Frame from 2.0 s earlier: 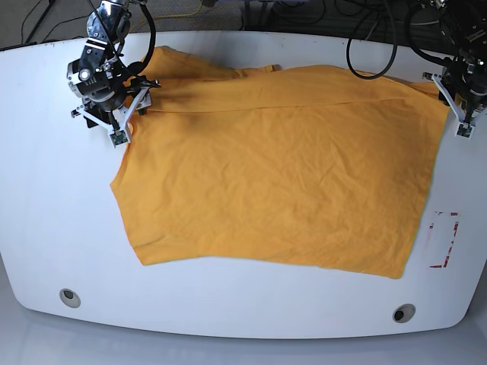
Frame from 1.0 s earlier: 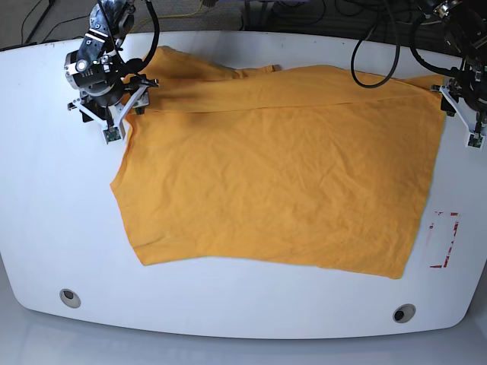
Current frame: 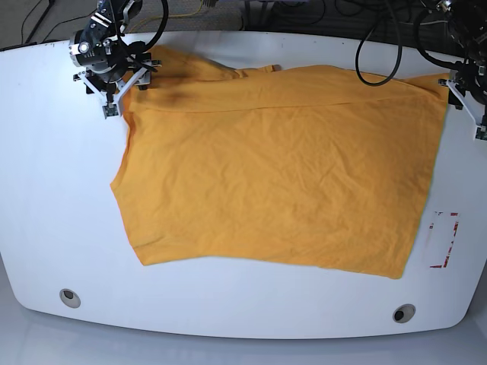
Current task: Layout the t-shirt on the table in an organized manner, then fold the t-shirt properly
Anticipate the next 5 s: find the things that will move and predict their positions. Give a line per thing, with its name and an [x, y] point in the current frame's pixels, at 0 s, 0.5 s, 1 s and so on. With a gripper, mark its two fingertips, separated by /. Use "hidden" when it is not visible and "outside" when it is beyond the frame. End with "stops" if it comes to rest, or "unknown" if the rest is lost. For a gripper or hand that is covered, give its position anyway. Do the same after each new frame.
robot's left gripper: [485, 115]/[462, 110] outside/[478, 102] [485, 90]/[464, 90] [475, 84]/[454, 85] [456, 95]/[435, 93] [444, 95]/[437, 94] [455, 95]/[437, 94] [461, 93]/[440, 91] [444, 96]/[443, 96] [449, 97]/[448, 97] [462, 112]/[460, 112]
robot's right gripper: [142, 89]/[117, 92] [149, 91]/[124, 93] [148, 92]/[127, 94] [148, 92]/[128, 94] [148, 93]/[128, 94] [148, 93]/[128, 94] [148, 93]/[128, 94] [148, 93]/[128, 94] [148, 93]/[128, 94] [138, 91]/[136, 91] [132, 69]/[130, 70]

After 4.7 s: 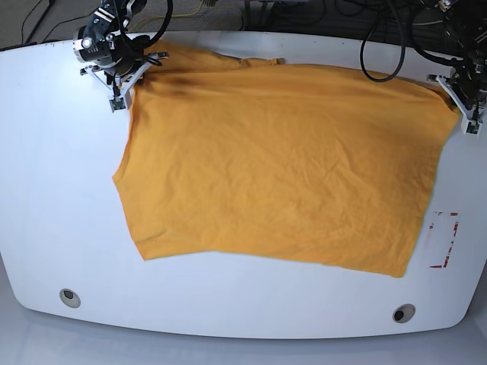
robot's left gripper: [457, 107]/[456, 107] [461, 113]/[460, 113] [461, 113]/[460, 113] [458, 115]/[456, 115] [457, 115]/[456, 114] [454, 116]/[453, 115] stops
robot's right gripper: [136, 81]/[135, 81] [126, 68]/[125, 68] [113, 106]/[95, 109] [111, 120]/[81, 125] [140, 82]/[108, 85] [154, 68]/[123, 69] [170, 77]/[141, 78] [191, 63]/[162, 67] [173, 58]/[157, 60] [165, 54]/[164, 54] [163, 49]/[162, 50]

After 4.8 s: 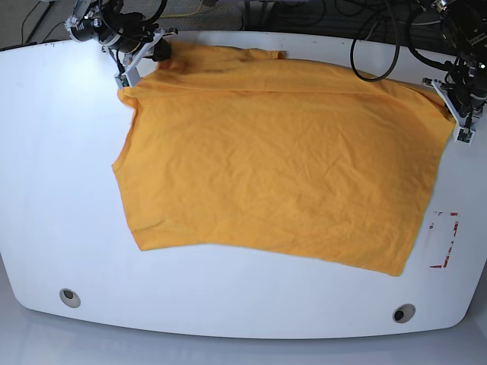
orange t-shirt: [277, 155] [276, 154] [275, 153] [275, 154] [271, 160] [268, 164] stops
robot's left gripper: [453, 116]/[452, 116] [453, 116]/[452, 116] [457, 107]/[456, 107] [462, 139]/[461, 138] [455, 163]/[454, 163] [448, 181]/[446, 181] [429, 185]/[428, 185] [426, 186]/[425, 186] [442, 189]/[422, 186] [459, 190]/[439, 188] [482, 182]/[462, 183]
robot's right gripper: [165, 53]/[164, 54] [160, 39]/[158, 40] [145, 38]/[144, 38] [149, 58]/[148, 58] [147, 84]/[147, 84] [142, 95]/[141, 95] [137, 105]/[136, 106] [143, 106]/[134, 106] [152, 105]/[122, 106] [157, 72]/[129, 74] [174, 58]/[146, 61]

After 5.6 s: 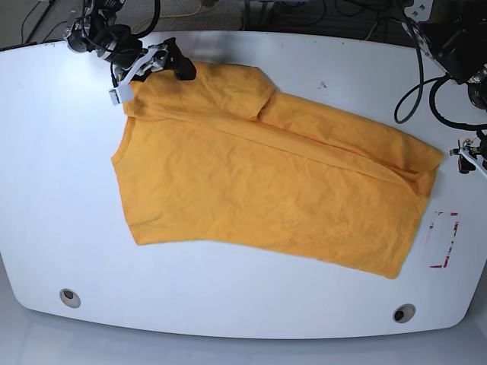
robot's right gripper: [191, 77]/[167, 80] [186, 68]/[177, 70] [183, 75]/[182, 75] [180, 99]/[179, 99] [171, 127]/[170, 127] [163, 130]/[162, 130] [171, 115]/[170, 115] [186, 114]/[185, 115] [189, 126]/[189, 126] [159, 145]/[159, 145] [157, 143]/[157, 143]

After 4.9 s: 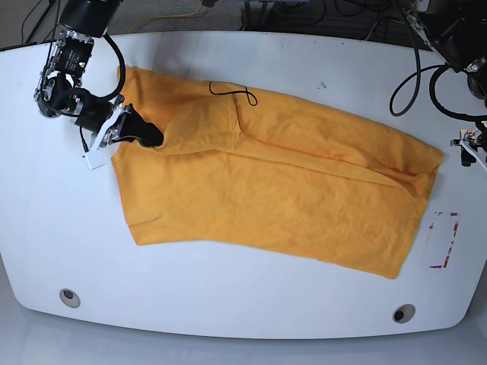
robot's left gripper: [485, 168]/[466, 167] [485, 168]/[466, 167] [485, 169]/[467, 168] [483, 174]/[463, 174] outside/[467, 180] [485, 181]/[467, 181] [466, 182]/[446, 182] [445, 180]/[425, 178] [439, 166]/[420, 165] [439, 164]/[428, 163] [435, 152]/[433, 151]
robot's right gripper: [158, 144]/[157, 144] [151, 136]/[146, 137] [131, 113]/[101, 121] [136, 94]/[103, 104] [146, 84]/[113, 94] [145, 90]/[124, 94] [138, 92]/[133, 93] [138, 92]/[133, 93] [138, 92]/[133, 93] [137, 92]/[133, 93] [123, 90]/[118, 92]

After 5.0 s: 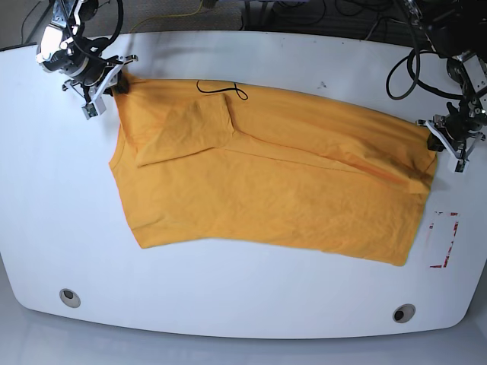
orange t-shirt: [269, 166] [263, 148] [260, 134] [259, 128] stops
robot's left gripper: [435, 152]/[433, 151] [430, 117]/[427, 116] [428, 89]/[426, 88] [436, 85]/[420, 80] [446, 97]/[425, 89] [458, 129]/[436, 122] [474, 191]/[451, 187] [475, 218]/[453, 217] [469, 213]/[448, 213] [466, 205]/[446, 205] [465, 204]/[444, 203]
robot's right gripper: [123, 90]/[118, 92] [104, 85]/[99, 87] [101, 75]/[96, 77] [97, 73]/[87, 76] [92, 77]/[53, 88] [84, 110]/[44, 119] [95, 159]/[56, 164] [113, 194]/[79, 194] [130, 198]/[99, 194] [157, 206]/[127, 202] [150, 202]/[142, 201]

